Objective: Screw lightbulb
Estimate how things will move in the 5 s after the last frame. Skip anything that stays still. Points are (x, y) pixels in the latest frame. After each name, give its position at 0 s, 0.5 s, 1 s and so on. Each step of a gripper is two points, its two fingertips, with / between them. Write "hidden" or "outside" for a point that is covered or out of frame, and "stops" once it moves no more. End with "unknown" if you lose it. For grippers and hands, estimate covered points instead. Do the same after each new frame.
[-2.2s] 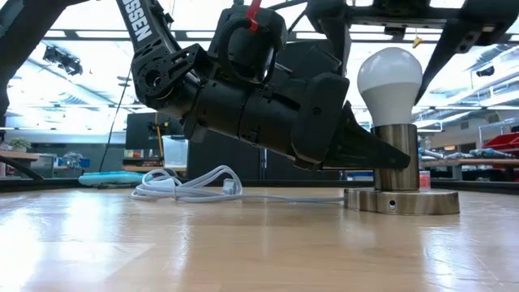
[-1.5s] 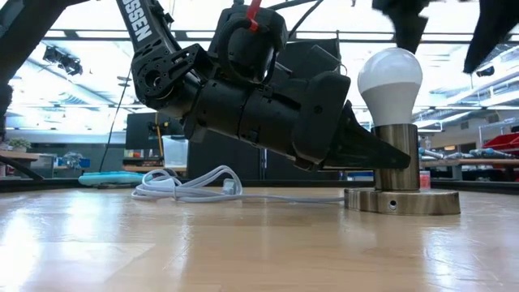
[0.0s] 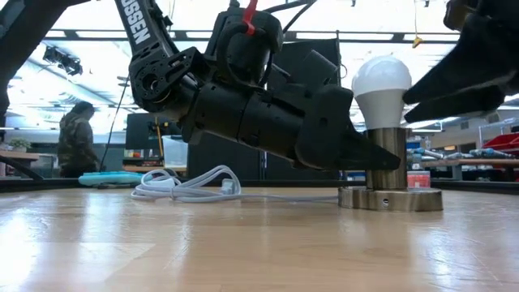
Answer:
white lightbulb: (382, 91) (372, 96) (371, 97) (370, 97) (369, 99) (367, 100) (366, 101) (366, 101) (363, 102) (359, 104) (358, 106)
metal lamp base: (388, 175) (379, 176) (377, 176) (376, 176) (374, 175) (372, 174) (371, 174) (371, 174) (368, 174) (363, 174) (362, 175)
robot's left gripper: (380, 173)/(394, 173) (370, 174)/(384, 174) (369, 173)/(383, 174) (367, 169)/(382, 169) (365, 169)/(379, 168) (365, 168)/(379, 167) (365, 167)/(379, 167) (364, 167)/(379, 166) (360, 166)/(375, 166) (357, 167)/(372, 166) (355, 169)/(371, 169)
robot's right gripper: (403, 101)/(405, 118) (395, 86)/(399, 114) (378, 80)/(387, 107) (378, 77)/(387, 108) (362, 83)/(378, 114) (360, 86)/(376, 116) (360, 84)/(376, 115) (360, 84)/(375, 115) (359, 82)/(375, 114) (378, 75)/(384, 107) (383, 73)/(389, 112)

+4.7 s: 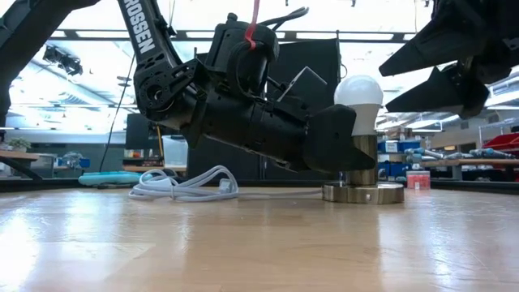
robot's right gripper: (380, 73)/(386, 107) (387, 76)/(392, 114) (389, 78)/(395, 111) (383, 110)/(395, 126) (347, 123)/(377, 128) (342, 126)/(370, 129) (339, 140)/(362, 140) (345, 138)/(364, 138) (324, 128)/(341, 129) (330, 120)/(345, 120) (333, 120)/(343, 122)

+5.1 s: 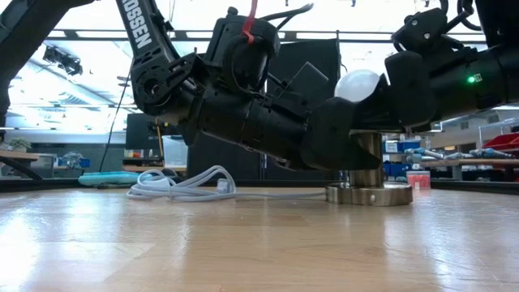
white lightbulb: (360, 99) (360, 99) (382, 90) (383, 84) (384, 86) (376, 85) (365, 76) (362, 75) (362, 72) (363, 77) (363, 81)
metal lamp base: (367, 173) (368, 174) (388, 176) (388, 170) (387, 172) (387, 171) (384, 161) (384, 158) (386, 157) (385, 162) (384, 169)
robot's left gripper: (356, 176)/(371, 177) (357, 177)/(372, 178) (376, 174)/(388, 175) (377, 169)/(388, 171) (377, 172)/(388, 173) (377, 173)/(388, 174) (376, 171)/(394, 171) (381, 168)/(394, 168) (384, 171)/(396, 171) (386, 167)/(397, 168) (384, 175)/(395, 177)
robot's right gripper: (333, 120)/(343, 123) (335, 125)/(341, 127) (365, 115)/(352, 123) (361, 106)/(345, 115) (375, 93)/(361, 105) (354, 98)/(353, 108) (341, 87)/(343, 100) (340, 92)/(342, 101) (342, 98)/(333, 108) (346, 86)/(325, 102) (350, 85)/(321, 112)

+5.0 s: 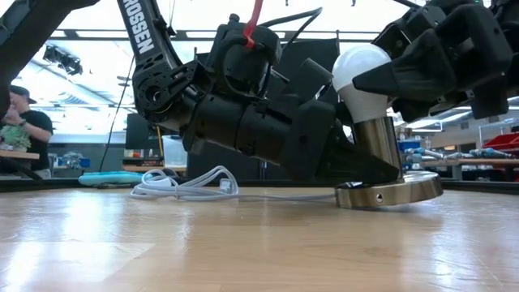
white lightbulb: (363, 81) (363, 84) (361, 87) (357, 93) (359, 96) (360, 97) (361, 98) (358, 96) (358, 94) (365, 90) (363, 86)
metal lamp base: (384, 169) (383, 170) (379, 170) (373, 172) (368, 174) (367, 174) (366, 174) (368, 173) (369, 173) (375, 173) (379, 173)
robot's left gripper: (384, 175)/(395, 177) (383, 176)/(394, 178) (379, 177)/(392, 178) (369, 177)/(384, 178) (363, 182)/(379, 184) (363, 182)/(379, 185) (363, 183)/(379, 186) (364, 180)/(380, 182) (365, 184)/(380, 187) (370, 186)/(384, 189) (373, 183)/(386, 187)
robot's right gripper: (350, 85)/(321, 112) (378, 98)/(345, 118) (374, 95)/(362, 107) (372, 98)/(376, 112) (337, 108)/(364, 108) (325, 120)/(353, 120) (323, 115)/(348, 115) (324, 117)/(340, 117) (328, 129)/(340, 128) (337, 124)/(335, 127) (346, 115)/(328, 120)

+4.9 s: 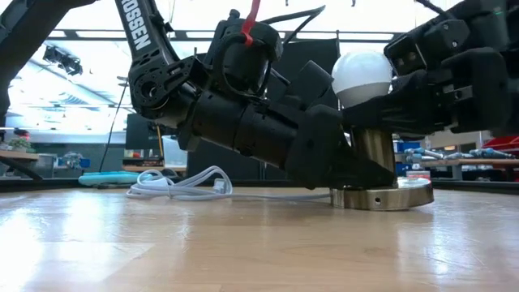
white lightbulb: (363, 86) (362, 86) (375, 89) (371, 92) (371, 92) (370, 92) stops
robot's right gripper: (342, 116)/(328, 121) (348, 112)/(327, 122) (362, 113)/(330, 131) (395, 108)/(365, 125) (409, 121)/(386, 135) (395, 112)/(387, 124) (368, 116)/(373, 124) (361, 98)/(377, 106) (351, 100)/(372, 108) (331, 121)/(354, 124) (331, 125)/(346, 127)

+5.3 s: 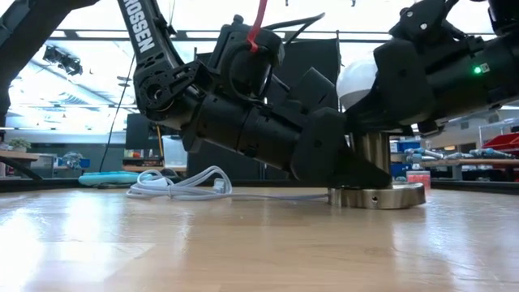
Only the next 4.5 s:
white lightbulb: (365, 92) (369, 90) (378, 90) (375, 88) (373, 90) stops
robot's right gripper: (333, 126)/(343, 129) (335, 127)/(344, 129) (346, 123)/(346, 127) (354, 117)/(339, 122) (376, 108)/(349, 114) (355, 108)/(322, 129) (385, 109)/(343, 140) (415, 109)/(380, 135) (415, 107)/(389, 127) (415, 106)/(401, 122)

